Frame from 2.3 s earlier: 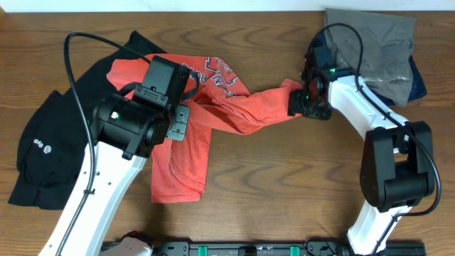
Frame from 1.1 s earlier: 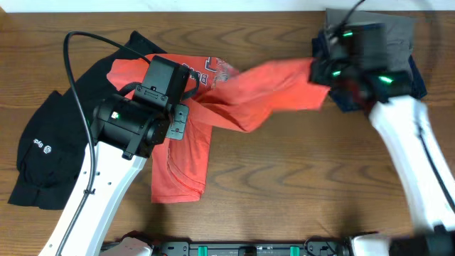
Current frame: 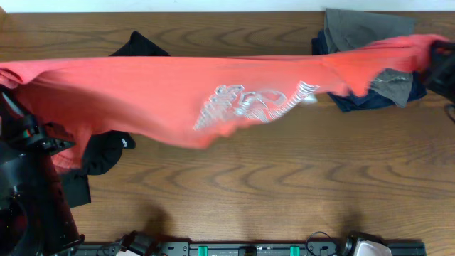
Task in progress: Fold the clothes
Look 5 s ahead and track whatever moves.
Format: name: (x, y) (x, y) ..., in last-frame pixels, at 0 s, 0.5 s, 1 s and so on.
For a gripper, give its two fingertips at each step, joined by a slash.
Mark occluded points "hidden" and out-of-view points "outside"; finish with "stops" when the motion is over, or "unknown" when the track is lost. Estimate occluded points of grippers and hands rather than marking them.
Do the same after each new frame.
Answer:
red printed T-shirt: (185, 92) (201, 79) (218, 65) (217, 38) (217, 13) (221, 52) (225, 72) (224, 103) (225, 119) (222, 115) (223, 116)
robot's left gripper: outside (12, 75)/(14, 75) outside outside outside (109, 73)/(110, 73) (113, 102)/(114, 102) (109, 154)/(110, 154) (125, 172)/(126, 172) (125, 145)/(126, 145) (124, 133)/(125, 133)
robot's right gripper: (440, 43)/(440, 43) outside outside outside outside (343, 30)/(343, 30) (349, 70)/(349, 70) (359, 100)/(359, 100) (342, 134)/(342, 134) (338, 109)/(338, 109) (326, 91)/(326, 91)

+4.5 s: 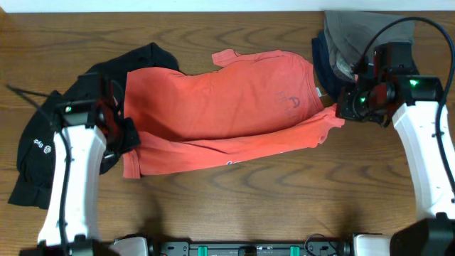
robot's left gripper: (125, 145)/(126, 145) (124, 133)/(125, 133) (124, 132)/(125, 132) (112, 141)/(139, 133) (96, 116)/(133, 107) (110, 83)/(141, 78) (117, 70)/(145, 70) (125, 74)/(146, 77) (130, 77)/(146, 79) (136, 76)/(140, 77) (132, 71)/(133, 71)
robot's right gripper: (338, 109)/(338, 109) (326, 91)/(326, 91) (314, 92)/(314, 92) (303, 94)/(324, 95) (310, 66)/(331, 66) (302, 67)/(323, 65) (302, 67)/(323, 64) (303, 66)/(322, 63) stops

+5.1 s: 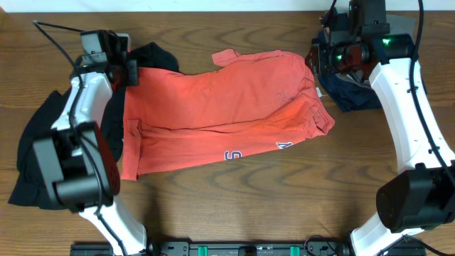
robot's left gripper: (129, 70)/(130, 70) (130, 87)/(131, 87) (132, 90)/(132, 90) (132, 90)/(133, 90) (132, 90)/(133, 90) (134, 104)/(135, 104) (135, 107)/(135, 107) (134, 105)/(135, 105) (134, 105)/(135, 105) (134, 104)/(135, 104) (131, 89)/(132, 89)
robot's right gripper: (306, 61)/(323, 59) (302, 37)/(318, 35) (283, 48)/(297, 46) (283, 59)/(292, 58) (288, 57)/(288, 57) (296, 73)/(296, 73) (273, 95)/(292, 92) (260, 38)/(276, 33) (239, 61)/(254, 56) (250, 53)/(250, 53) (263, 8)/(263, 8)

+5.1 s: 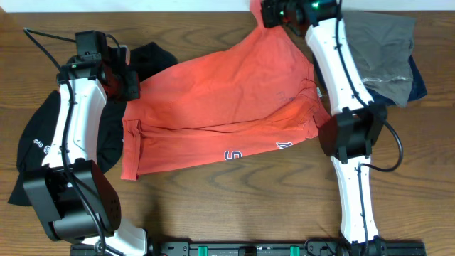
red printed T-shirt: (227, 108) (227, 116) (226, 126) (227, 131) (227, 131) (227, 132) (227, 132) (227, 132) (227, 132) (220, 127) (219, 124)
robot's left gripper: (131, 89)/(132, 89) (132, 100)/(133, 100) (134, 114)/(135, 114) (135, 121)/(136, 121) (133, 134)/(144, 133) (126, 138)/(153, 135) (129, 145)/(156, 145) (127, 150)/(152, 149) (144, 149)/(146, 149) (131, 127)/(132, 127) (135, 125)/(137, 125)
robot's right gripper: (266, 10)/(266, 10) (314, 40)/(314, 40) (302, 57)/(302, 57) (311, 99)/(311, 99) (294, 118)/(297, 117) (292, 102)/(319, 100) (291, 93)/(318, 88) (290, 91)/(318, 86) (289, 90)/(316, 86) (282, 94)/(299, 91) (276, 110)/(277, 110)

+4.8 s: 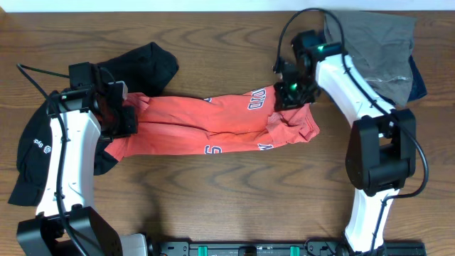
red printed T-shirt: (215, 124) (227, 122) (247, 122) (247, 122) (247, 121) (247, 121) (251, 120) (260, 116) (255, 116) (241, 120) (234, 124)
robot's left gripper: (130, 127)/(131, 127) (164, 121)/(165, 121) (204, 119)/(205, 119) (210, 113)/(228, 116) (199, 108)/(227, 110) (177, 110)/(206, 108) (176, 111)/(205, 110) (173, 111)/(203, 110) (151, 111)/(181, 106) (138, 114)/(168, 107) (137, 114)/(167, 107)
robot's right gripper: (275, 110)/(277, 110) (282, 99)/(283, 99) (289, 83)/(292, 83) (289, 84)/(293, 84) (305, 92)/(324, 94) (294, 112)/(322, 114) (289, 120)/(306, 123) (291, 119)/(291, 119) (305, 94)/(306, 94) (236, 114)/(239, 113) (212, 122)/(239, 104)

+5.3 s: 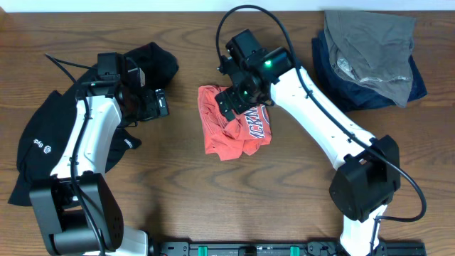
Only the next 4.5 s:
red printed T-shirt: (233, 122) (233, 122) (233, 122) (232, 124) (230, 130) (241, 117) (251, 104) (262, 94) (271, 93) (275, 93)
robot's left gripper: (137, 114)/(167, 107) (137, 114)/(167, 107) (137, 115)/(168, 108) (137, 115)/(168, 108) (135, 115)/(166, 109) (135, 115)/(166, 108) (135, 112)/(166, 107) (135, 112)/(166, 107) (132, 112)/(164, 107) (117, 115)/(150, 108)
robot's right gripper: (223, 113)/(252, 98) (229, 131)/(246, 122) (224, 124)/(233, 119) (223, 134)/(223, 134) (209, 161)/(222, 150) (228, 140)/(251, 128) (237, 152)/(259, 142) (276, 112)/(303, 104) (249, 81)/(277, 66) (240, 104)/(264, 90)

